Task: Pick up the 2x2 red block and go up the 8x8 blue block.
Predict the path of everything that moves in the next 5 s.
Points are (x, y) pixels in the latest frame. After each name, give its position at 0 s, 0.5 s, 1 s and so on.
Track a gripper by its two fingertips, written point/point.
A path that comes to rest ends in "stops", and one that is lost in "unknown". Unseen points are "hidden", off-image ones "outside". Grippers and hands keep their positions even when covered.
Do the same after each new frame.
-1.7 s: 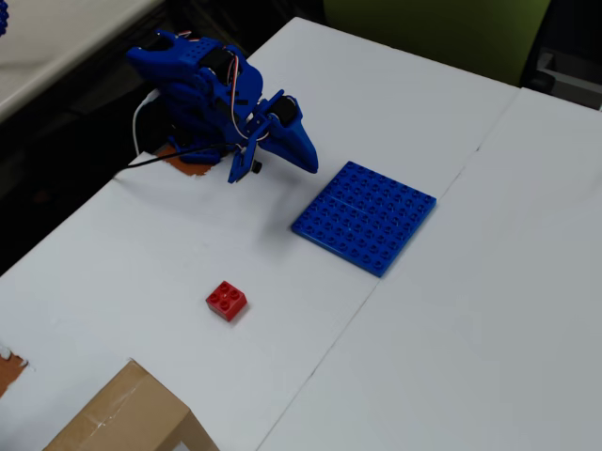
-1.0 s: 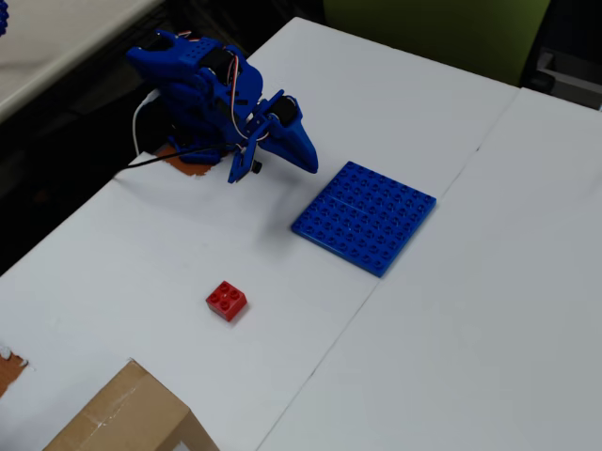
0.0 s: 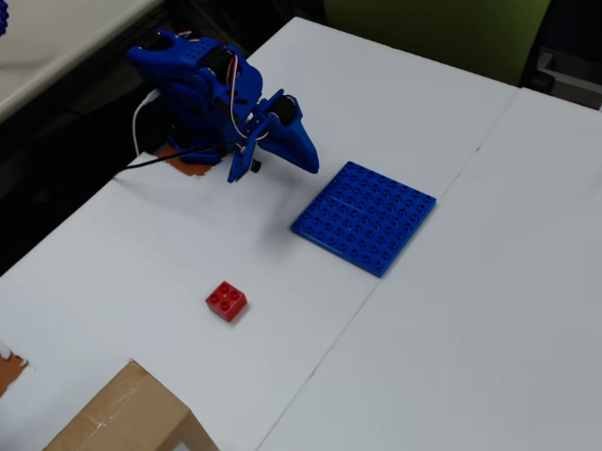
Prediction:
red 2x2 block: (227, 301) (227, 301) (227, 301) (227, 301) (227, 301) (227, 301) (227, 301) (227, 301) (227, 301) (232, 294) (241, 283)
gripper: (312, 179)/(312, 179) (310, 166)/(310, 166) (288, 145)/(290, 144) (248, 179)/(256, 173) (233, 248)/(247, 234) (220, 298)/(240, 278) (217, 310)/(237, 288) (212, 312)/(234, 287) (212, 315)/(236, 287) (216, 316)/(239, 289) (216, 315)/(231, 297)

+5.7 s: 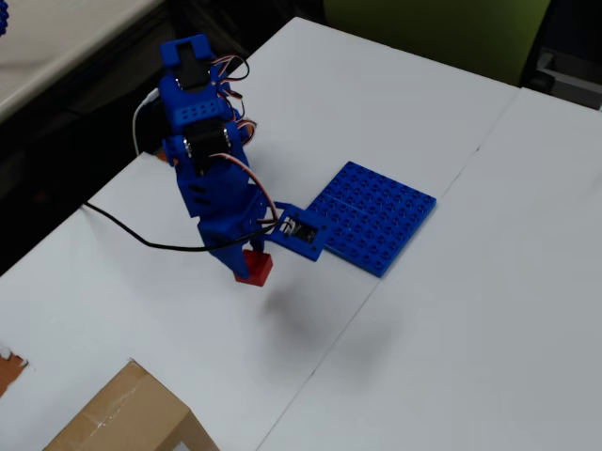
red 2x2 block: (253, 268) (315, 211) (351, 178) (359, 168) (360, 164) (362, 164) (362, 166) (350, 166) (350, 162) (354, 162) (355, 163)
gripper: (249, 278)/(259, 259) (327, 217)/(325, 202) (361, 178)/(349, 168) (375, 165)/(357, 158) (372, 165)/(354, 158) (373, 164)/(355, 158) (376, 169)/(357, 162) (362, 168)/(344, 160) (363, 163)/(345, 155) stops

